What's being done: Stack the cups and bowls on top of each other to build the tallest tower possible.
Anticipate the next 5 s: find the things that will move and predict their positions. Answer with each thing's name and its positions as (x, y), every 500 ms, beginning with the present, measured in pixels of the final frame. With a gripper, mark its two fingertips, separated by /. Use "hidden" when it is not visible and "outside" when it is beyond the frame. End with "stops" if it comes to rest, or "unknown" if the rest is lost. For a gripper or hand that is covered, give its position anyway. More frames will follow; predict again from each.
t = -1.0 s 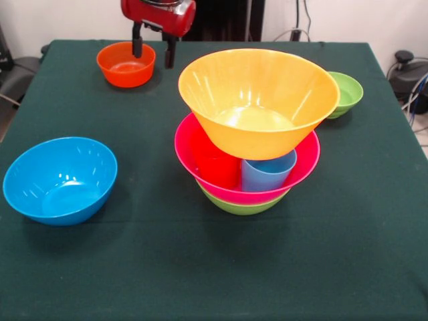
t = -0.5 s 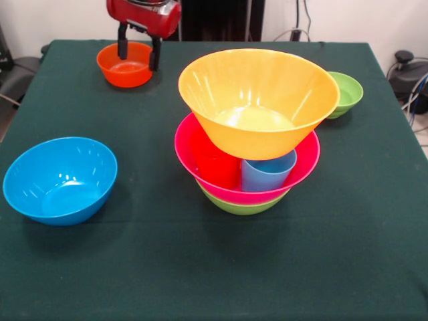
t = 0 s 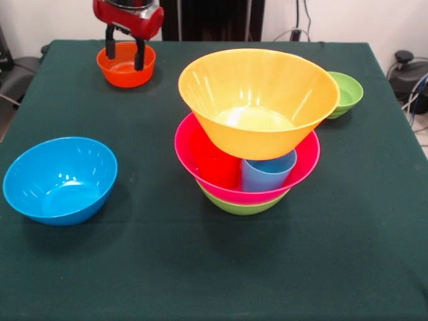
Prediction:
small orange bowl: (126, 64) (126, 64) (126, 64) (126, 64) (126, 64) (126, 64) (126, 64) (126, 64) (125, 64) (115, 64) (108, 66)
gripper: (137, 70)/(117, 61) (130, 61)/(111, 52) (129, 67)/(112, 59) (141, 61)/(124, 52) (145, 55)/(128, 47) (154, 58)/(136, 50) (164, 69)/(146, 63) (170, 73)/(152, 67) (158, 71)/(140, 64) (144, 71)/(138, 68) (134, 75)/(134, 75)

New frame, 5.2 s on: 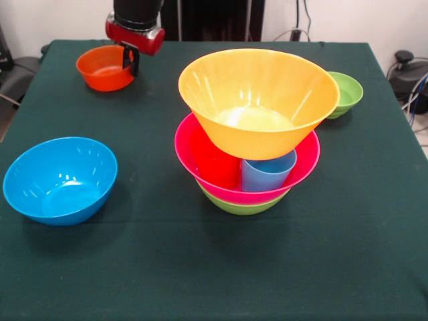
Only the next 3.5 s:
small orange bowl: (106, 68) (104, 60) (103, 44) (105, 28) (108, 15) (111, 2) (139, 8) (182, 20)
gripper: (132, 76)/(132, 76) (131, 67)/(131, 67) (134, 51)/(134, 51) (135, 36)/(135, 36) (142, 21)/(142, 21) (149, 9)/(149, 9) (179, 13)/(179, 13) (224, 25)/(224, 25)

